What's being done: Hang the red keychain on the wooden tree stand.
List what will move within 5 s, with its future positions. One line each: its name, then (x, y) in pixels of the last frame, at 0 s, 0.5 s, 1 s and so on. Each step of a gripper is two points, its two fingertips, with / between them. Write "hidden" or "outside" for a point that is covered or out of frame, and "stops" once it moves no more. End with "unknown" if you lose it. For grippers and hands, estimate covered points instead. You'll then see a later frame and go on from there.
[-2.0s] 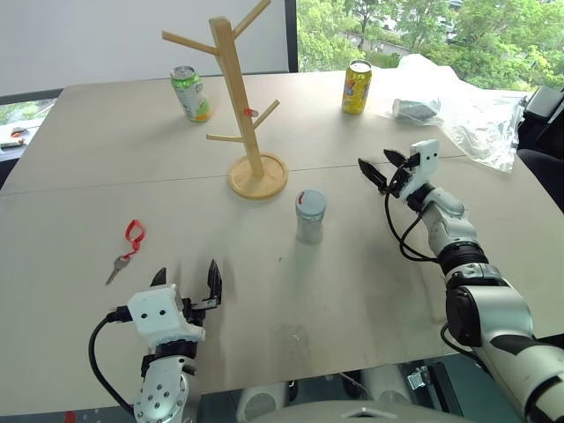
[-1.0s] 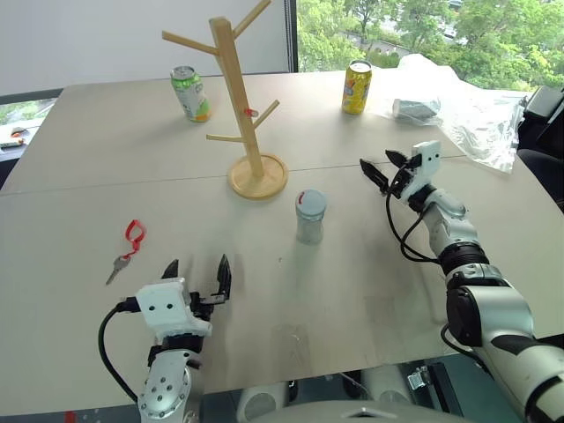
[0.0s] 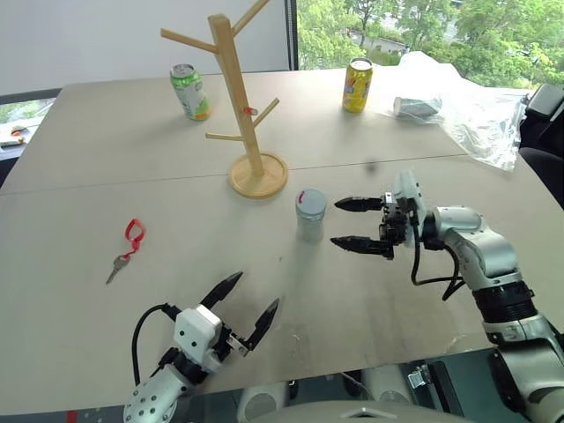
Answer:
clear bottle with grey cap: (310, 217) (315, 207) (319, 197) (363, 162) (441, 163) (504, 164) stops
left gripper: (242, 271)/(279, 298) (244, 266)/(282, 292) (246, 260)/(284, 286) (250, 240)/(287, 263) (256, 230)/(292, 254) (262, 222)/(297, 247) (203, 224)/(246, 238) (144, 225)/(196, 228) (91, 239)/(146, 234) (120, 242)/(174, 239) (118, 237)/(171, 232)
right gripper: (330, 239)/(334, 204) (322, 227)/(328, 198) (313, 215)/(322, 192) (346, 173)/(361, 160) (418, 167)/(441, 155) (476, 161)/(506, 151) (430, 186)/(450, 166) (385, 212)/(393, 182) (347, 236)/(346, 198) (342, 235)/(343, 198) (341, 232)/(342, 196)

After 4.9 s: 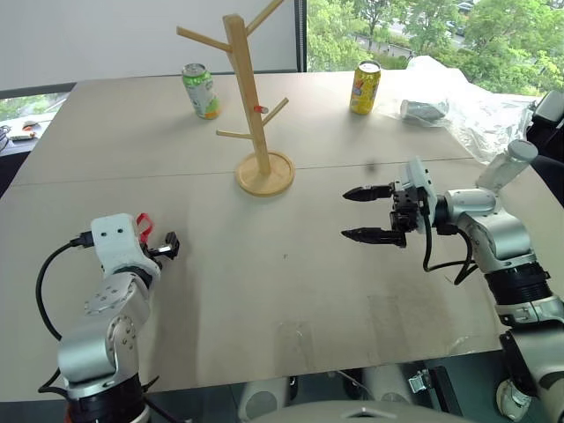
red keychain with key: (128, 249) (128, 249) (128, 249) (134, 243) (186, 197) (251, 142) (267, 122) (261, 121) (262, 123) (265, 125) (265, 127)
left gripper: (119, 237)/(172, 233) (115, 234)/(167, 229) (115, 233)/(166, 228) (133, 234)/(155, 231) (187, 198)/(194, 196) (250, 149)/(257, 148) (262, 129)/(270, 128) (259, 125)/(266, 124) (262, 126)/(269, 124) (264, 128)/(271, 127) (263, 131)/(270, 130)
right gripper: (341, 232)/(342, 196) (339, 234)/(340, 196) (340, 234)/(341, 195) (342, 230)/(344, 191) (356, 171)/(371, 137) (363, 150)/(379, 116) (362, 152)/(378, 116) stops

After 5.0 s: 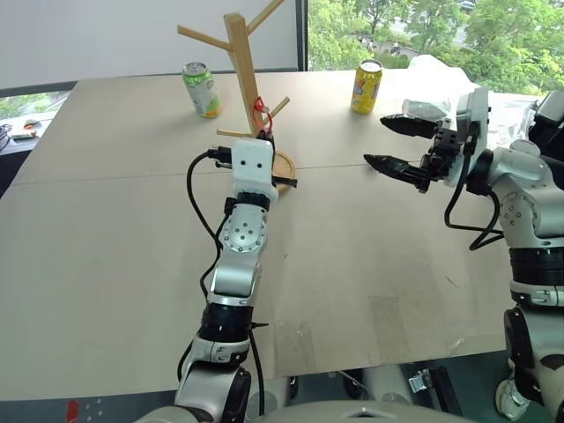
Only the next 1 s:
left gripper: (263, 131)/(270, 130) (244, 149)/(268, 151) (225, 167)/(266, 171)
right gripper: (363, 155)/(380, 119) (361, 152)/(384, 126) (359, 149)/(388, 133)

